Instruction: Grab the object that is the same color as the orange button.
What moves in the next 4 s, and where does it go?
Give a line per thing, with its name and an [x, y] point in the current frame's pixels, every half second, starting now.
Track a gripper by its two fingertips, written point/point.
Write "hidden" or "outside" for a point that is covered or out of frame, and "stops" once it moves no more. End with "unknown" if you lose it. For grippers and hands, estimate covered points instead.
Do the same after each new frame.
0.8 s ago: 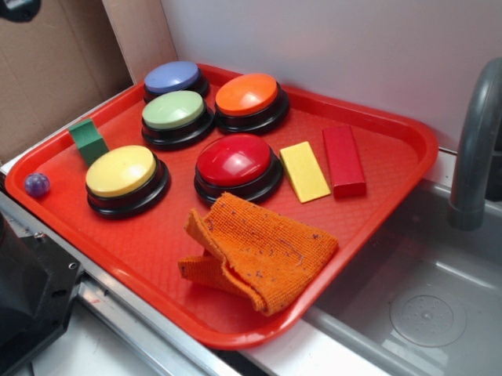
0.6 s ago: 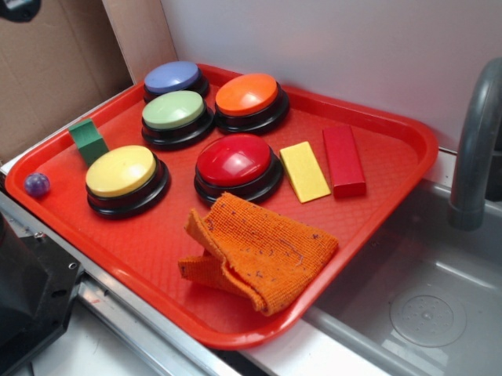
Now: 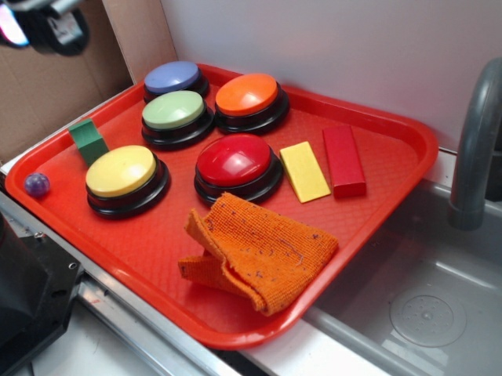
orange folded cloth: [259, 252] [259, 252] [259, 252] [259, 254] [259, 258] [259, 262] [251, 256] [219, 213] [145, 113]
robot's right gripper: [28, 35]/[70, 36] [140, 134]/[197, 135] [191, 203]/[252, 212] [195, 227]/[256, 238] [208, 240]/[262, 249] [218, 250]/[247, 255] [222, 244]/[239, 249] [189, 181]/[206, 187] [117, 85]/[133, 87]

